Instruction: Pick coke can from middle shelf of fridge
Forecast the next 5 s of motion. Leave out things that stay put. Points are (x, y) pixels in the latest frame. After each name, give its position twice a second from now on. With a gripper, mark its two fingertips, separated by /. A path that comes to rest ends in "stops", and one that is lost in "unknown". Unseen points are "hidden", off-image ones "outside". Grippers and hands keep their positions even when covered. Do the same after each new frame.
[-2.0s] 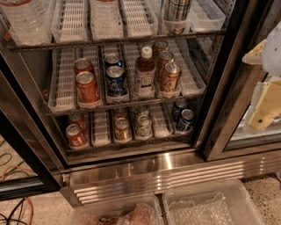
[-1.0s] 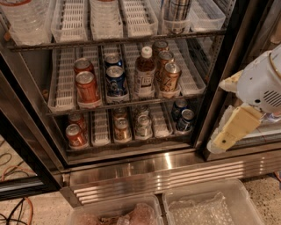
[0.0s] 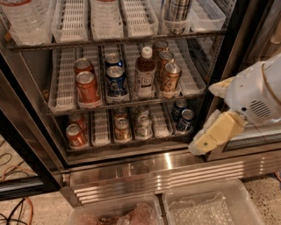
robot gripper: (191, 150)/(209, 88) (153, 158)/(172, 94) (124, 165)/(143, 95) (122, 164)/(143, 96) (110, 171)/(132, 107) (98, 178)/(124, 117) (97, 177)/(127, 116) (89, 169)/(126, 113) (83, 157)/(126, 106) (78, 153)/(122, 104) (74, 149)/(117, 102)

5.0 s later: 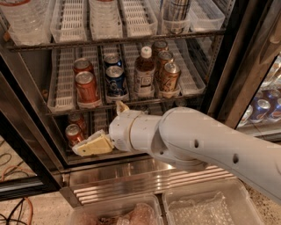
robot gripper: (74, 149)/(117, 102) (67, 145)/(113, 101) (59, 141)/(109, 101) (57, 136)/(108, 100) (53, 131)/(106, 97) (50, 128)/(104, 95) (47, 126)/(101, 91) (48, 119)/(98, 88) (48, 119)/(101, 87) (57, 113)/(107, 87) (63, 107)/(108, 84)

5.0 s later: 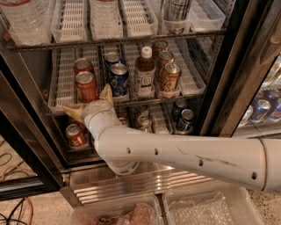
red coke can: (87, 88) (87, 88) (87, 88) (84, 88) (82, 87) (82, 87) (82, 87) (79, 82) (77, 74) (82, 85) (90, 97)
robot gripper: (63, 107)/(108, 84) (59, 103)/(106, 81) (54, 101)/(101, 80) (61, 96)/(98, 81) (69, 92)/(95, 81) (69, 92)/(95, 81) (69, 92)/(96, 81) (67, 88)/(93, 75) (63, 82)/(90, 67) (69, 96)/(94, 77) (76, 108)/(100, 87)

